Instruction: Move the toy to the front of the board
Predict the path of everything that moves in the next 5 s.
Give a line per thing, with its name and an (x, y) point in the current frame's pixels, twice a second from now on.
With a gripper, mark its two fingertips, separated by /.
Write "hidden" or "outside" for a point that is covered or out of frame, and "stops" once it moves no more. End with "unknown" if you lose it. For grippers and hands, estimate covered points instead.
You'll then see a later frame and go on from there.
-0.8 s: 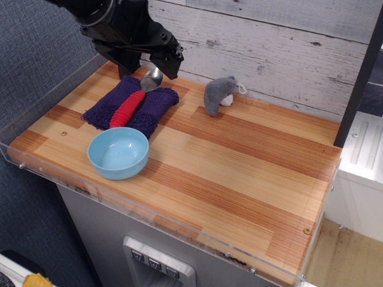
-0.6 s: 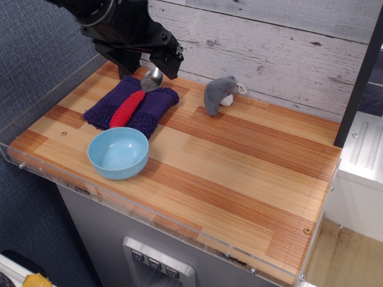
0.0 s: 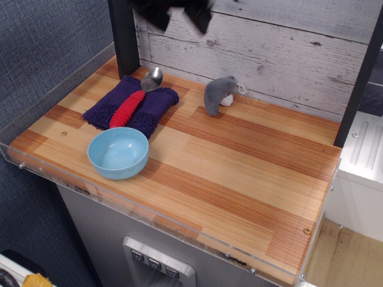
gray plush toy: (219, 94) (219, 94) (219, 94) (219, 94) (219, 94) (220, 94) (221, 80) (223, 71) (223, 88) (225, 136) (228, 173)
black gripper: (164, 30)/(203, 33) (195, 20)/(232, 27) (190, 44)/(226, 55) (189, 67)/(224, 80) (203, 84)/(235, 96) (206, 93)/(229, 102) (207, 80)/(228, 89) (209, 71)/(230, 81) (209, 85)/(230, 97) (213, 132)/(233, 146) (218, 170)/(236, 186)

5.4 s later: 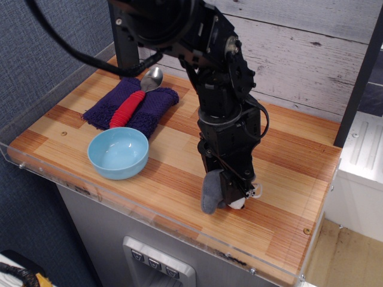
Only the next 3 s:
black gripper: (215, 188)/(233, 204) (207, 182)/(232, 208) (219, 159)/(246, 186) (237, 104)/(269, 132) (214, 62)/(254, 85) stops

